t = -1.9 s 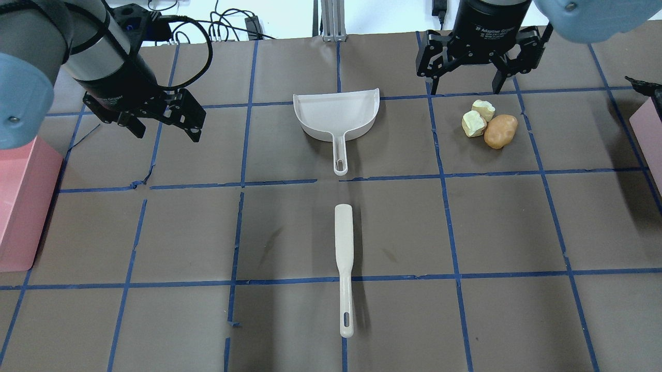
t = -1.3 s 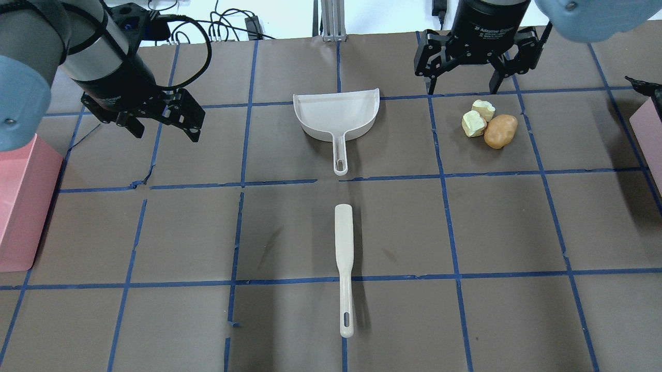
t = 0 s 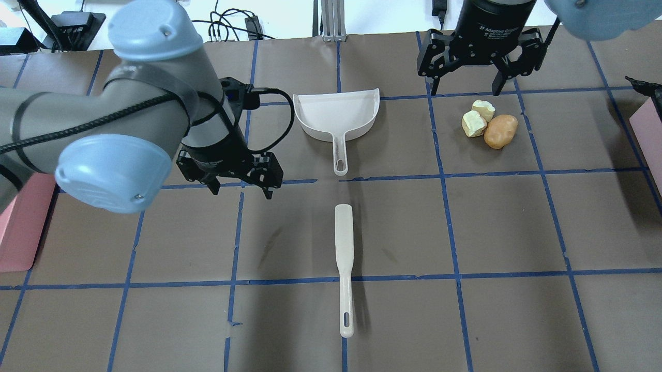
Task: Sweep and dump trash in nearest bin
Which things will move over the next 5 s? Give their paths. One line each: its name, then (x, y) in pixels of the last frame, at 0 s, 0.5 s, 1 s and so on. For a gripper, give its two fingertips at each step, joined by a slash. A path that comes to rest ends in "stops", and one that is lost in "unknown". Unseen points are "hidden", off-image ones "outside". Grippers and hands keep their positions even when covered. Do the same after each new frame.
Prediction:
white hand brush: (344, 267) (344, 267) (344, 267) (344, 267) (344, 267) (344, 267) (349, 267) (354, 264) (348, 256) (336, 247) (286, 215)
robot's left gripper: (220, 191)/(269, 195) (270, 230)/(316, 234) (305, 258)/(349, 262) (316, 278)/(360, 285) (320, 293)/(362, 299) (328, 299)/(370, 305) (335, 301)/(363, 305) (344, 295)/(356, 298) (341, 287)/(354, 288) (325, 276)/(340, 277) (276, 229)/(292, 231)
robot's right gripper: (434, 92)/(491, 93) (436, 95)/(493, 95) (436, 94)/(492, 95) (436, 94)/(493, 95) (436, 94)/(493, 94) (436, 94)/(493, 94) (437, 94)/(494, 94) (437, 94)/(494, 94) (442, 88)/(497, 87) (414, 109)/(461, 108) (370, 142)/(411, 140)

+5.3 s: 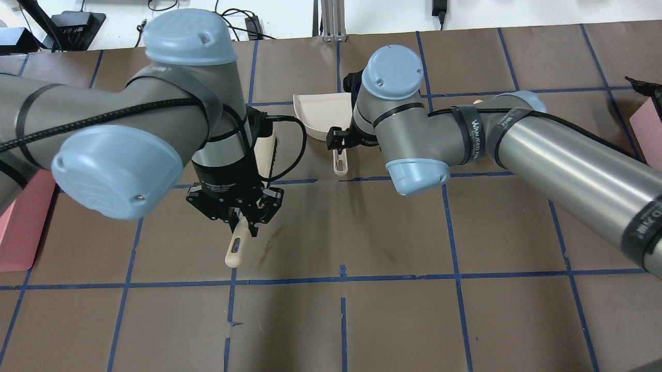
white hand brush: (253, 194) (231, 202) (215, 207) (213, 207) (211, 206) (211, 203) (241, 187) (304, 160) (364, 134) (405, 118) (426, 124)
white dustpan: (337, 120) (337, 120) (337, 119) (335, 117) (334, 114) (373, 98) (447, 85) (529, 93) (578, 114) (590, 131) (576, 125)
robot's left gripper: (240, 231)/(255, 232) (208, 241)/(223, 241) (203, 246)/(218, 245) (199, 243)/(214, 242) (199, 244)/(215, 244) (199, 245)/(214, 244) (229, 223)/(243, 222) (299, 199)/(312, 198) (368, 166)/(380, 165) (404, 153)/(416, 152) (427, 161)/(439, 159)
robot's right gripper: (340, 151)/(378, 149) (325, 155)/(363, 153) (321, 157)/(357, 154) (325, 158)/(353, 156) (333, 156)/(346, 155) (375, 125)/(390, 124) (475, 107)/(489, 103) (593, 112)/(604, 104) outside outside (647, 114)/(643, 102)

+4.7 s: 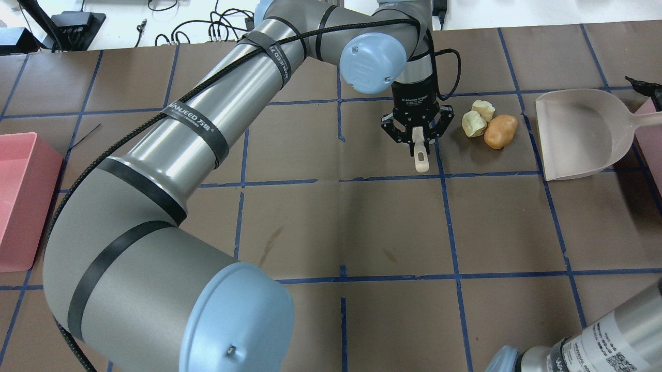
white hand brush: (414, 118) (437, 129) (452, 139) (460, 137) (481, 146) (501, 155) (516, 158) (513, 146) (497, 139) (469, 139) (461, 143)
white dustpan: (588, 132) (567, 120) (560, 124) (556, 125) (553, 125) (550, 126) (548, 126) (547, 127) (545, 127) (542, 128) (539, 128)
brown potato: (501, 131) (501, 131) (502, 131) (502, 131) hidden hidden hidden (535, 154) (534, 154) stops
larger pale yellow chunk: (474, 124) (474, 124) hidden hidden hidden hidden hidden hidden hidden (507, 135) (506, 135)
robot's left gripper: (414, 154)/(426, 153) (439, 167)/(451, 166) (453, 176)/(464, 174) (460, 172)/(472, 170) (480, 181)/(492, 179) (493, 193)/(505, 191) (523, 197)/(536, 195) (527, 188)/(540, 187) (480, 159)/(492, 158) (456, 165)/(467, 163) (462, 180)/(474, 178)
robot's right gripper: outside/(660, 116) (636, 108)/(631, 98) (626, 114)/(621, 103) (622, 115)/(616, 105) (615, 117)/(609, 107) (611, 116)/(605, 106) (610, 116)/(604, 106) (609, 116)/(604, 106) (608, 117)/(603, 107) (607, 117)/(601, 107) (601, 116)/(595, 106)

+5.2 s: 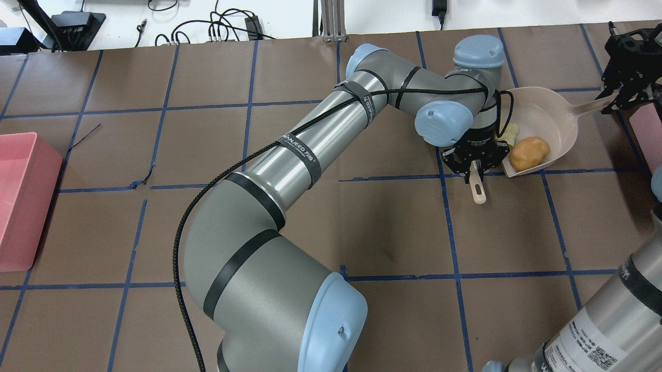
white hand brush: (465, 146) (474, 145) (475, 143) (475, 142) (476, 139) (472, 134) (459, 140) (451, 145) (454, 146) (459, 147) (465, 148)
robot's left gripper: (468, 181)/(480, 179) (478, 178)/(489, 177) (479, 175)/(490, 174) (476, 175)/(488, 173) (476, 174)/(487, 172) (473, 166)/(485, 165) (457, 177)/(468, 176) (453, 181)/(464, 180) (457, 180)/(468, 179) (462, 182)/(474, 181) (468, 183)/(479, 182)

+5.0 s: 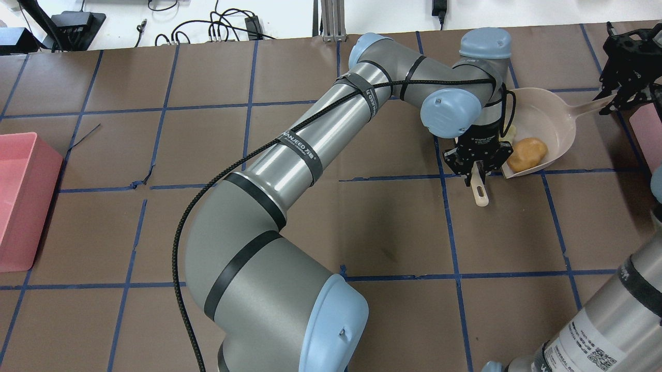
white hand brush: (465, 148) (469, 149) (469, 149) (472, 147) (484, 149) (500, 154) (510, 156) (495, 133) (480, 109) (400, 86) (313, 102)
white dustpan: (537, 129) (537, 129) (537, 129) (537, 129) (537, 129) (537, 129) (537, 129) (537, 129) (537, 129) (548, 111) (587, 79)
brown potato: (526, 154) (526, 154) (526, 154) (526, 154) (528, 154) (535, 153) (544, 148) (545, 147) (546, 146) (557, 132) (592, 104)
larger pale yellow chunk: (504, 135) (504, 135) (504, 135) (504, 135) hidden hidden hidden hidden (511, 131) (524, 113) (562, 76)
smaller pale yellow chunk: hidden hidden hidden hidden hidden hidden hidden hidden (514, 118) (527, 100) (568, 67)
robot's left gripper: (468, 184)/(480, 182) (470, 185)/(482, 184) (470, 186)/(481, 184) (472, 183)/(484, 181) (481, 182)/(493, 181) (492, 187)/(504, 188) (503, 198)/(516, 200) (517, 194)/(530, 197) (481, 148)/(494, 148) (399, 106)/(412, 102) (331, 137)/(344, 132)
robot's right gripper: (599, 116)/(593, 107) (598, 117)/(593, 107) (598, 117)/(592, 107) (598, 117)/(592, 107) (598, 117)/(592, 107) (598, 117)/(592, 107) (598, 117)/(592, 107) (598, 116)/(592, 106) (598, 116)/(593, 106) (604, 114)/(599, 104) (651, 103)/(649, 91)

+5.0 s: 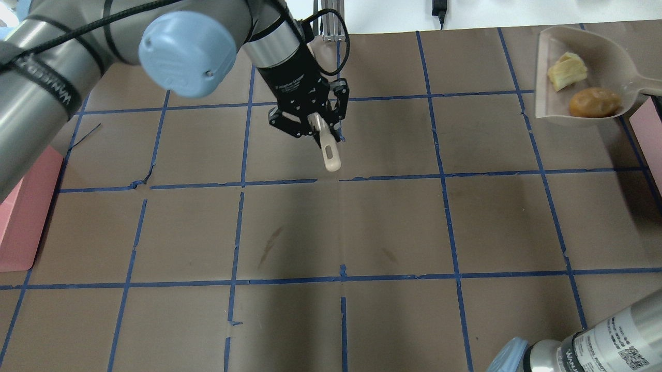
white hand brush: (306, 103) (281, 185) (304, 229) (324, 246) (332, 268) (338, 286) (344, 292) (342, 280) (336, 274) stops
white dustpan: (590, 76) (656, 74) hidden hidden hidden hidden hidden (639, 68) (605, 64) (576, 67) (563, 66)
robot's left gripper: (326, 143)/(339, 138) (280, 229)/(294, 225) (305, 272)/(319, 269) (329, 288)/(343, 285) (338, 306)/(351, 304) (339, 324)/(352, 322) (342, 326)/(355, 325) (338, 319)/(351, 319) (330, 314)/(343, 313) (330, 317)/(343, 317) (332, 319)/(345, 318)
robot's right gripper: (661, 103)/(659, 91) outside outside outside outside outside outside outside outside (632, 94)/(644, 88) (600, 90)/(614, 85)

